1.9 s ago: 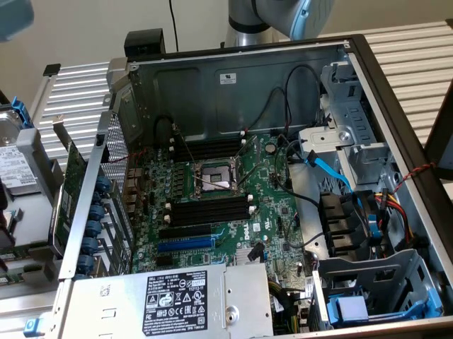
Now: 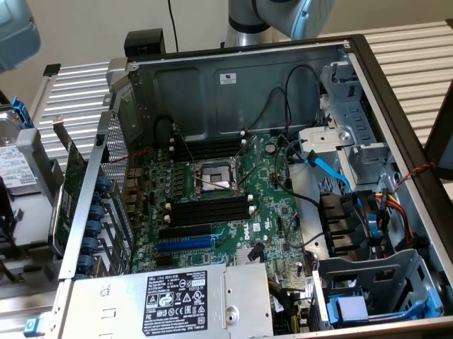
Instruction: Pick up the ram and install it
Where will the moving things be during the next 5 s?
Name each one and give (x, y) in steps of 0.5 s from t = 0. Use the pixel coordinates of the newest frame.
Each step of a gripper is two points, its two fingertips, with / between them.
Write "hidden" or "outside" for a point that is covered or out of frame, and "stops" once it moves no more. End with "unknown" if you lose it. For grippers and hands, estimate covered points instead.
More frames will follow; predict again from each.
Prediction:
green RAM stick: (10, 274) (10, 274) (10, 274) (10, 274) (7, 268) (4, 258) (2, 252) hidden hidden hidden hidden
black two-finger gripper: (10, 266)/(18, 253) (13, 271)/(19, 260) (15, 274)/(19, 267) (16, 275)/(18, 270) (6, 269)/(8, 265) outside outside outside outside outside outside

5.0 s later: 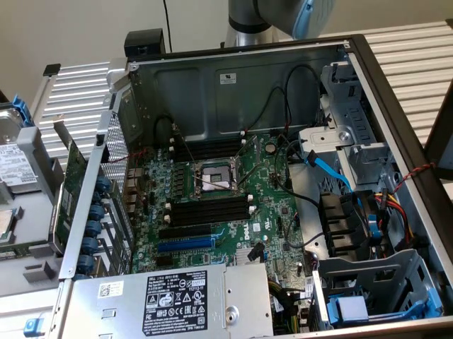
green RAM stick: hidden hidden (1, 163) (1, 145) (1, 128) (5, 115) (14, 111) (23, 106) (32, 101) (54, 98) (72, 95)
black two-finger gripper: outside outside outside outside outside outside outside outside (46, 102)/(49, 98) (68, 99)/(70, 95) (87, 95)/(89, 91)

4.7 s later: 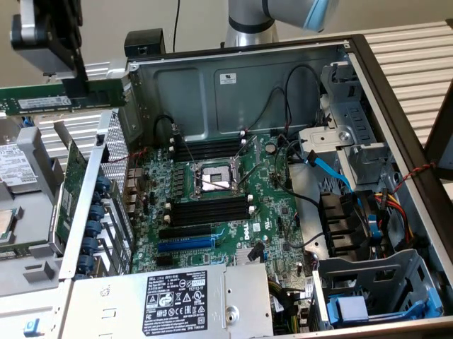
green RAM stick: (62, 97) (79, 93) (94, 89) (106, 84) (117, 79) (130, 76) (141, 71) (151, 63) (158, 58) (163, 55) (168, 52)
black two-finger gripper: (76, 97)/(79, 93) (95, 93)/(97, 89) (110, 89)/(112, 85) (121, 83)/(124, 79) (133, 78)/(135, 74) (146, 74)/(147, 70) (158, 69)/(159, 65) (167, 61)/(168, 57) (173, 56)/(175, 52) (178, 53)/(179, 48) (183, 49)/(183, 45)

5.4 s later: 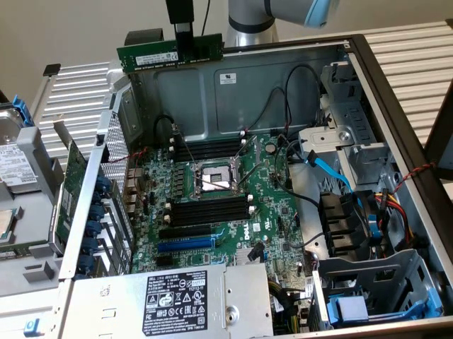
green RAM stick: (171, 53) (178, 60) (184, 68) (186, 77) (187, 83) (188, 88) (189, 94) (190, 99) (193, 105) (194, 112) (195, 119)
black two-finger gripper: (185, 51)/(186, 47) (193, 59)/(194, 55) (199, 67)/(199, 63) (200, 76)/(201, 71) (201, 83)/(202, 79) (202, 88)/(203, 84) (203, 94)/(203, 89) (204, 99)/(205, 95) (206, 105)/(206, 101) (207, 112)/(208, 108) (208, 119)/(209, 115)

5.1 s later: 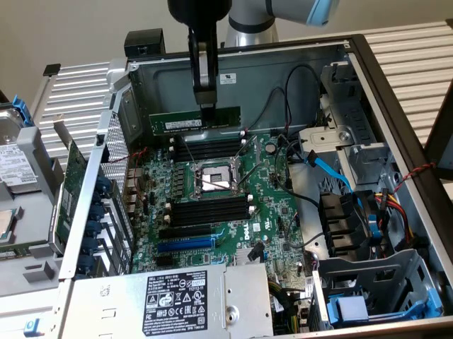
green RAM stick: (195, 121) (197, 129) (197, 135) (198, 138) (199, 141) (200, 145) (200, 150) (201, 156) (202, 162) (203, 167) (203, 170)
black two-finger gripper: (208, 121)/(209, 117) (209, 128)/(210, 124) (210, 134)/(210, 130) (210, 137)/(211, 133) (210, 140)/(211, 136) (211, 145)/(212, 140) (212, 149)/(212, 145) (213, 156)/(213, 151) (213, 162)/(214, 157) (214, 167)/(215, 162) (215, 170)/(216, 165)

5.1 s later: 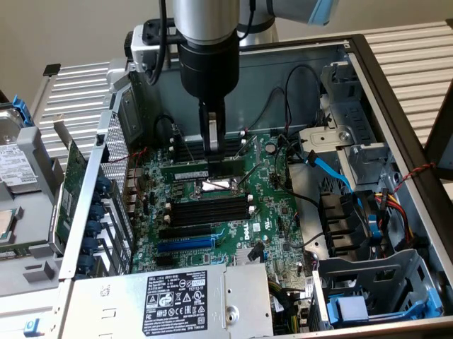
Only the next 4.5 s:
green RAM stick: (203, 171) (204, 174) (205, 176) (205, 179) (205, 184) (205, 188) (206, 191) (206, 193) stops
black two-finger gripper: (215, 170)/(216, 166) (216, 173)/(217, 169) (217, 176)/(218, 171) (218, 178)/(219, 174) (218, 183)/(219, 179) (219, 188)/(220, 183) (219, 190)/(220, 186) (220, 192)/(221, 188) stops

